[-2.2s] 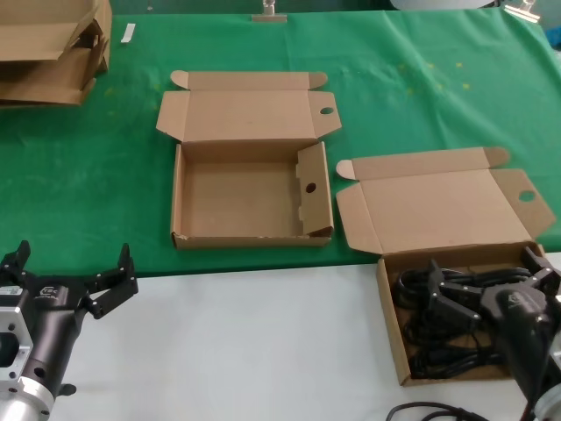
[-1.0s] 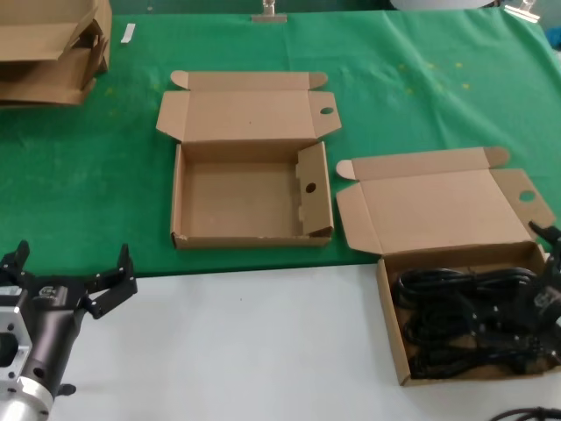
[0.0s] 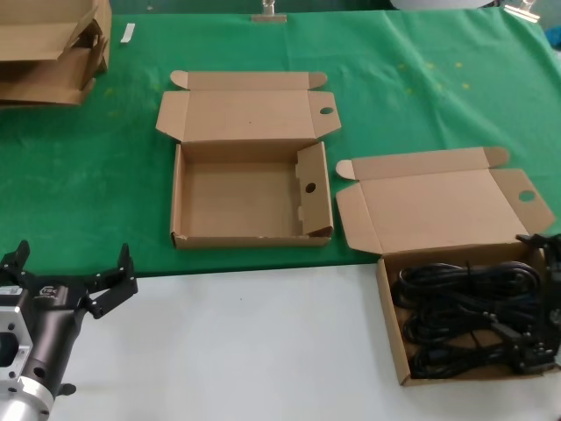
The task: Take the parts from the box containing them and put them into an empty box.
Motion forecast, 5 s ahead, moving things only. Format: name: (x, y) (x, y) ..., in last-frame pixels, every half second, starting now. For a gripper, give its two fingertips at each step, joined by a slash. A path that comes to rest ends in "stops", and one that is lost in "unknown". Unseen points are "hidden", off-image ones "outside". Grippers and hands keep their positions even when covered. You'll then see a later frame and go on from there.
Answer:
bundled black power cable: (475, 304) (475, 304) (475, 302) (475, 301) (475, 300) (475, 299) (475, 298) (475, 300) (475, 301) (474, 297) (472, 289)
right gripper: (493, 325)/(517, 237) (496, 327)/(522, 243) (483, 318)/(501, 250) (475, 311)/(486, 257) (481, 307)/(491, 263) (487, 304)/(496, 269) (492, 304)/(499, 275) (487, 315)/(498, 282) (483, 312)/(495, 285) (479, 304)/(487, 286) (476, 295)/(481, 282)

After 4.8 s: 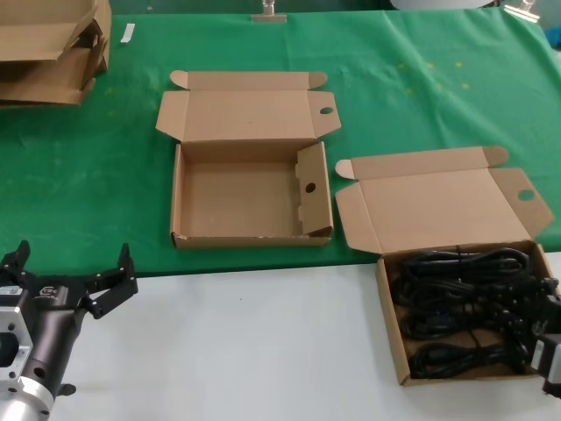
bundled black power cable: (473, 294) (469, 281) (397, 223) (280, 209) (267, 199) (255, 189) (247, 183) stops
right gripper: (475, 300)/(480, 287) (478, 289)/(481, 275) (394, 230)/(399, 218) (281, 213)/(286, 199) (278, 204)/(285, 182) (274, 195)/(285, 164) (295, 190)/(313, 142) (334, 201)/(371, 133) (349, 224)/(405, 156) (370, 238)/(440, 184) (398, 248)/(478, 213)

